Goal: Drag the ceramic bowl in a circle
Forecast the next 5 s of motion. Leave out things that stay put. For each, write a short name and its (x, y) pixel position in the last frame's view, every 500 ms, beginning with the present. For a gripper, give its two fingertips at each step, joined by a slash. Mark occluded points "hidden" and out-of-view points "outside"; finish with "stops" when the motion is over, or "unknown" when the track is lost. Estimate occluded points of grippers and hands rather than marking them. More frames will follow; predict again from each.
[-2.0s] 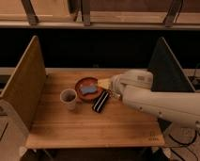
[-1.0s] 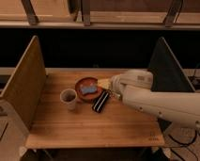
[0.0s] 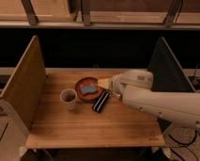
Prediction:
robot's right gripper: (100, 82)/(123, 79) (100, 80)/(123, 77) (97, 78)/(118, 75) (97, 79)/(117, 76) (97, 78)/(116, 76) (95, 83)/(114, 81) (94, 83)/(113, 84) (92, 85)/(110, 87) (92, 87)/(109, 89) (91, 91)/(108, 92) (89, 92)/(106, 92)

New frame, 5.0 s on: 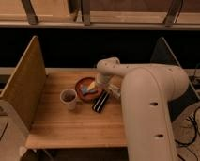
red-brown ceramic bowl: (89, 89) (85, 91) (80, 93) (82, 95) (85, 96) (84, 92) (76, 95) (86, 92) (89, 93) (86, 96) (83, 98)
blue sponge: (89, 90) (84, 92) (80, 94) (82, 96) (85, 97) (83, 93) (76, 96) (86, 94) (88, 94) (85, 96) (82, 99)
white paper cup: (69, 99) (67, 101) (65, 103) (62, 106) (60, 109) stops
black can: (101, 102) (97, 103) (94, 105) (97, 105) (101, 106) stops
white labelled can: (113, 90) (113, 90) (113, 90) (115, 91) (117, 92) hidden hidden hidden hidden hidden hidden
robot's right gripper: (89, 92)/(106, 92) (92, 94)/(99, 94) (94, 94)/(95, 94) (91, 95)/(92, 95) (100, 93)/(101, 93) (95, 89)/(96, 89) (89, 91)/(90, 91) (100, 90)/(101, 90) (100, 85)/(101, 84) (92, 88)/(93, 87) (96, 93)/(97, 93)

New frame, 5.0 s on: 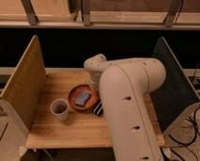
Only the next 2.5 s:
red-brown ceramic bowl: (83, 98) (87, 92) (80, 91) stops
blue sponge: (82, 99) (86, 93) (80, 92) stops
robot's right gripper: (96, 93)/(97, 93) (101, 87)/(102, 87) (92, 87)/(94, 87) stops

